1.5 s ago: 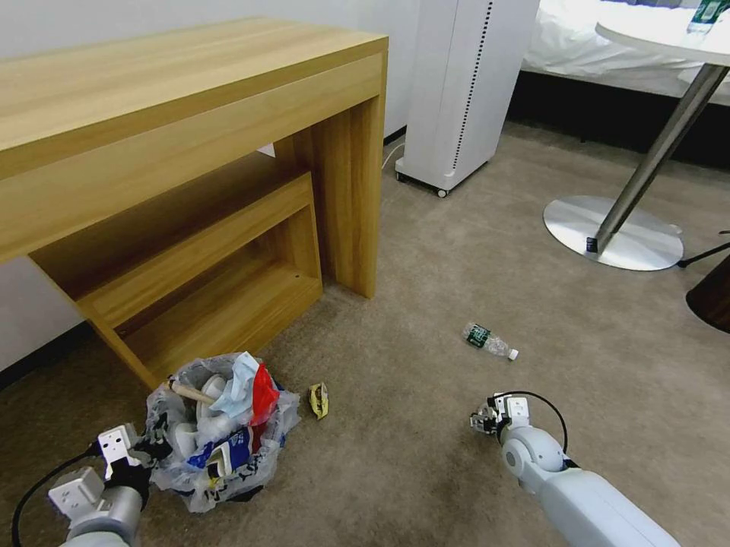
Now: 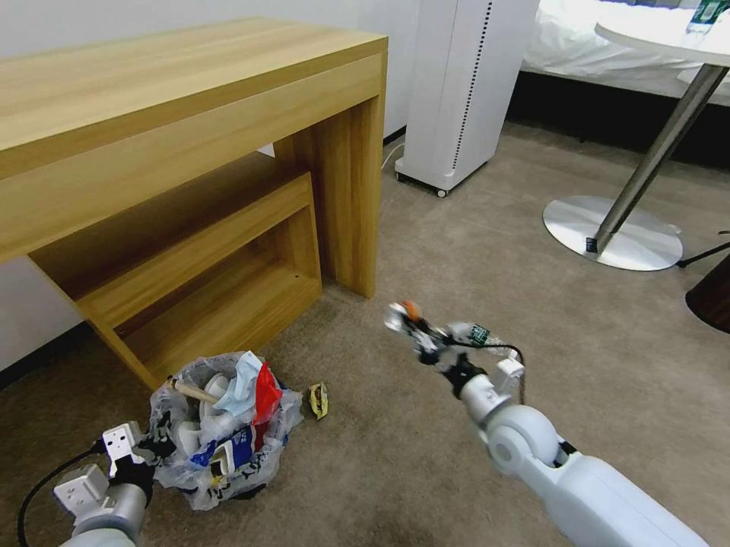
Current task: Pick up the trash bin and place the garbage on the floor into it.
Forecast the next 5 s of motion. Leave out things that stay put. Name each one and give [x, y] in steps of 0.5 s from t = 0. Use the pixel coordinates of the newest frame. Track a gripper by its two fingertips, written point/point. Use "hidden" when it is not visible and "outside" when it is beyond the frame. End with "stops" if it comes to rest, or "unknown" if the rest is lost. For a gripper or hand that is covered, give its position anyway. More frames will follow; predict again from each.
trash bin with plastic liner: [224, 432] [216, 434] [209, 436] [208, 435] [209, 436] [210, 437] [210, 437] [210, 438] stops
crushed orange can: [403, 316] [299, 355] [195, 394] [196, 413] [189, 425] [192, 424] [190, 425] [189, 425] [191, 425] stops
robot's left gripper: [168, 415]/[169, 415] [156, 421]/[157, 421] [154, 420]/[155, 420] [153, 420]/[154, 419] [157, 420]/[157, 419] [156, 420]/[157, 420] [155, 420]/[156, 420] [153, 422]/[154, 422] [155, 424]/[155, 424] [160, 422]/[160, 421] [160, 420]/[161, 420]
robot's right gripper: [408, 314]/[401, 315] [296, 301]/[290, 305] [204, 390]/[196, 396] [209, 407]/[200, 414] [220, 395]/[185, 420] [226, 295]/[177, 317] [362, 269]/[325, 270] [402, 328]/[365, 323] [378, 374]/[341, 369] [368, 382]/[332, 381] [347, 390]/[311, 394]

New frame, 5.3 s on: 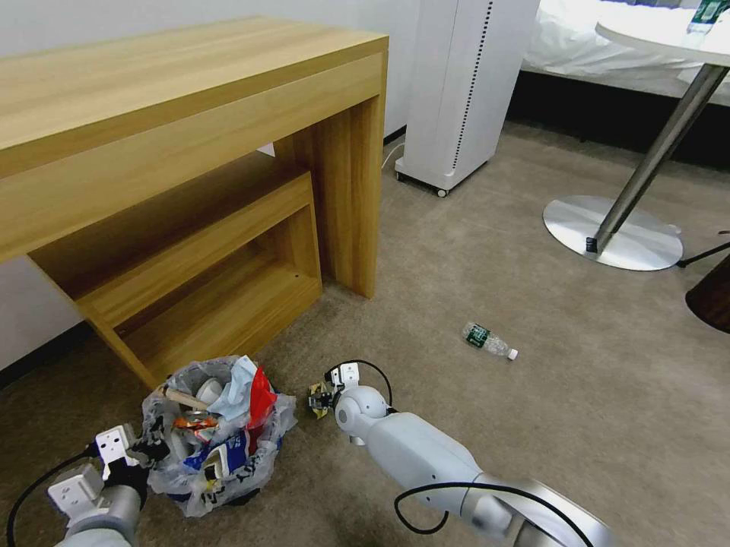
yellow snack wrapper: [318, 400] [318, 400] [318, 399] [316, 399] [319, 364] [324, 320] [241, 347] [205, 385] [219, 393] [222, 399] [224, 403]
robot's right gripper: [348, 391]/[312, 395] [342, 391]/[306, 395] [340, 391]/[324, 394] [327, 397]/[322, 398] [325, 386]/[325, 387] [324, 315]/[324, 315] [229, 348]/[229, 348] [213, 392]/[213, 393] [234, 391]/[226, 395] [215, 356]/[180, 376] [338, 197]/[293, 205]

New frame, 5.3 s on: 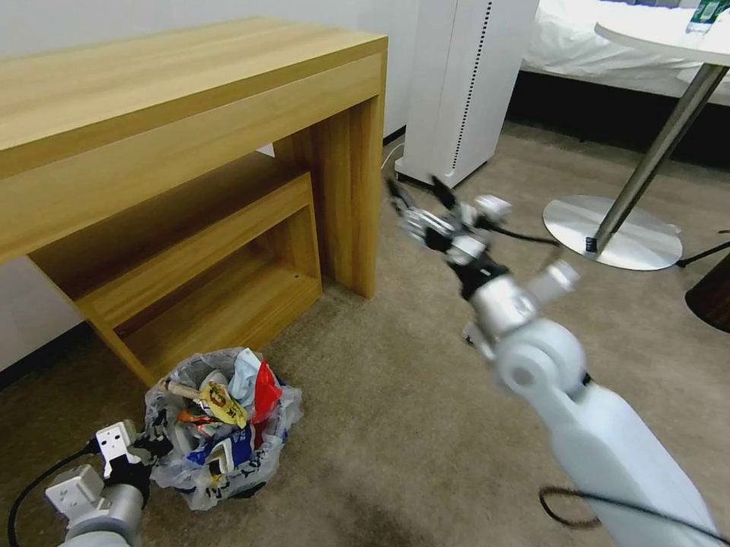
trash bin with plastic liner: [220, 430] [227, 432] [234, 435] [235, 438] [236, 438] [238, 439] stops
crushed orange can: [200, 417] [207, 419] [213, 421] [213, 423] [214, 423] [217, 423] [217, 427] stops
yellow snack wrapper: [222, 403] [231, 407] [237, 411] [238, 414] [238, 414] [241, 414] stops
clear plastic bottle with green label: [489, 341] [489, 341] [481, 338] [447, 329] [403, 322] [384, 320] [382, 322] [384, 346] [386, 372] [389, 403] [391, 422]
robot's left gripper: [164, 413]/[164, 413] [172, 411]/[173, 411] [180, 414]/[180, 414] [180, 415]/[180, 415] [178, 415]/[179, 415] [180, 414]/[180, 414] [182, 417]/[183, 417] stops
robot's right gripper: [433, 177]/[390, 179] [543, 233]/[492, 230] [564, 277]/[509, 271] [567, 286]/[513, 278] [567, 284]/[514, 277] [570, 285]/[514, 280] [570, 286]/[515, 282] [573, 285]/[516, 281] [566, 287]/[511, 283] [555, 289]/[500, 287] [530, 306]/[480, 303]

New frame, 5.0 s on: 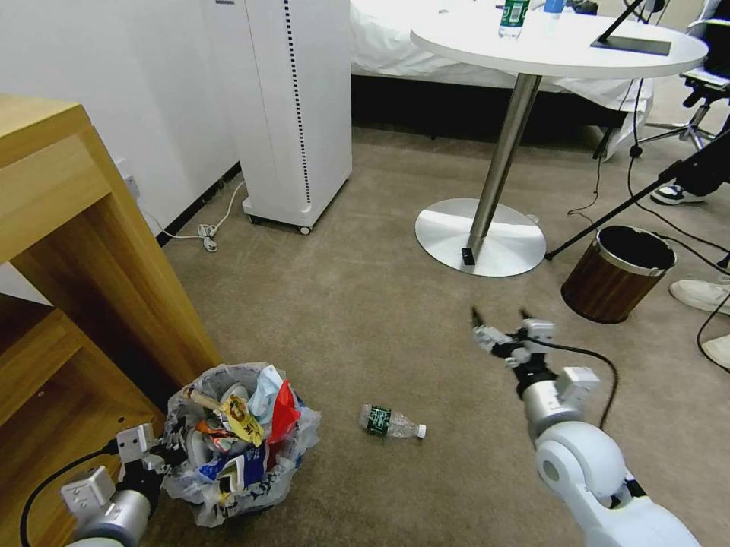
trash bin with plastic liner: [240, 444] [240, 441] [240, 437] [239, 436] [240, 435] [240, 435] [239, 434] [237, 433] [234, 431] stops
clear plastic bottle with green label: [391, 423] [391, 422] [391, 422] [391, 422] [391, 421] [386, 384] [378, 338] [348, 322] [283, 350] [221, 378] [228, 392]
robot's left gripper: [183, 421]/[184, 421] [182, 420]/[182, 420] [186, 416]/[187, 416] [183, 415]/[184, 415] [186, 415]/[186, 414] [187, 411]/[188, 411] [185, 413]/[186, 412] [183, 410]/[184, 410] stops
robot's right gripper: [522, 311]/[474, 309] [450, 384]/[409, 388] [456, 402]/[428, 429] [430, 402]/[407, 433] [421, 410]/[401, 437] [412, 415]/[405, 426] [406, 390]/[398, 398] [351, 317]/[341, 327] [283, 390]/[271, 399] [236, 409]/[224, 420] [253, 434]/[241, 445]

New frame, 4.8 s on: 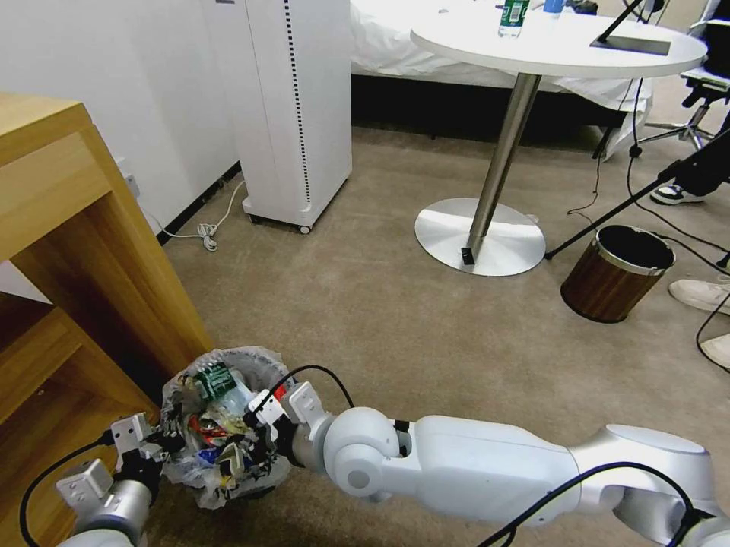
trash bin with plastic liner: [230, 428] [230, 428] [231, 433] [232, 438] [233, 442] [235, 461] stops
crushed orange can: [210, 426] [210, 428] [209, 433] [208, 438] [206, 442] [211, 461] [215, 471] stops
yellow snack wrapper: [229, 418] [232, 421] [229, 425] [227, 430] [225, 434] [228, 452] stops
clear plastic bottle with green label: [226, 391] [232, 393] [233, 399] [235, 405] [236, 410] [242, 429] [243, 435] [239, 428] stops
robot's left gripper: [180, 407]/[180, 406] [180, 408]/[180, 407] [183, 408]/[184, 408] [182, 409]/[183, 409] [175, 420]/[176, 419] [183, 439]/[184, 439] [184, 450]/[185, 450] [183, 459]/[190, 456] [151, 425]/[186, 417] [139, 408]/[196, 399] [142, 382]/[202, 377]
robot's right gripper: [247, 428]/[235, 439] [256, 423]/[240, 436] [275, 395]/[239, 430] [235, 367]/[192, 416] [323, 222]/[275, 250] [457, 140]/[410, 148] [524, 165]/[477, 168] [528, 182]/[480, 185] [526, 197]/[478, 200] [538, 209]/[489, 209] [625, 241]/[562, 236]

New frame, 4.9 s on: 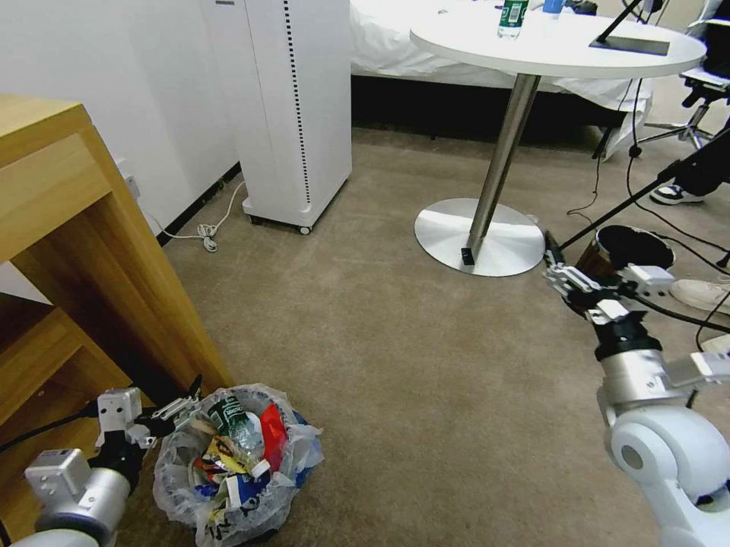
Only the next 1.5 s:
robot's right gripper: [609, 235]/[548, 233] [649, 295]/[585, 280] [629, 313]/[569, 297] [617, 318]/[558, 304]

